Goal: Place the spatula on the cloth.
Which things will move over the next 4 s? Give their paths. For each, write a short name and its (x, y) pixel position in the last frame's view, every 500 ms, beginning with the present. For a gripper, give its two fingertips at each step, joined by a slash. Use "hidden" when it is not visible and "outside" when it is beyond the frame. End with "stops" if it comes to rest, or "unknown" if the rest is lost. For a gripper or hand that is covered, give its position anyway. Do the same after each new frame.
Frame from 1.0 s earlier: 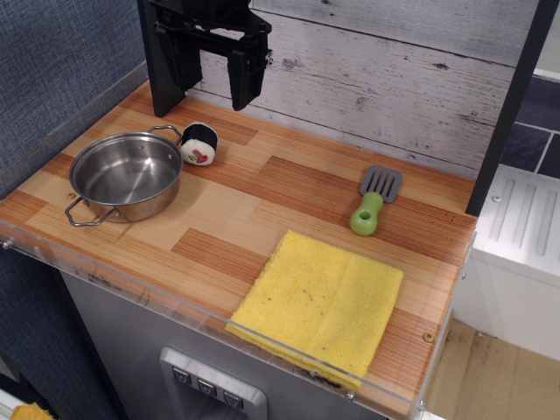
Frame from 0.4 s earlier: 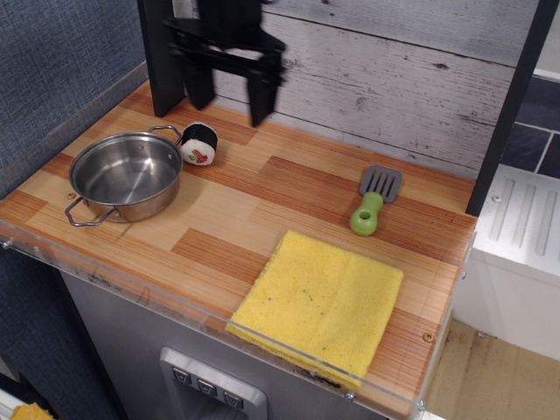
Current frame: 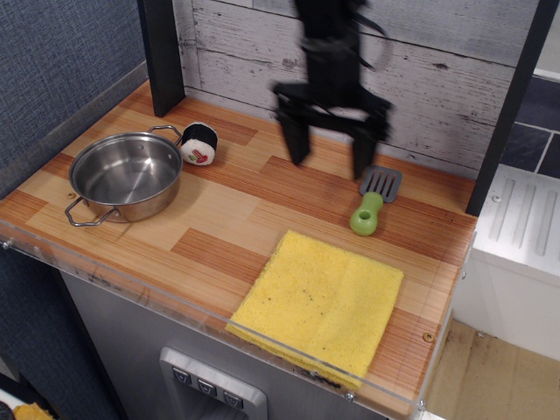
gray spatula with green handle: (374, 199) (374, 199) (372, 198) (376, 184) (354, 237) (346, 260) (338, 283) stops
black robot gripper: (298, 164)/(358, 179) (348, 204)/(402, 221) (353, 207)/(380, 219) (359, 197)/(389, 208) (336, 248)/(367, 262) (325, 261)/(367, 284) (315, 275)/(368, 307) (286, 172)/(348, 199) (255, 147)/(313, 168)

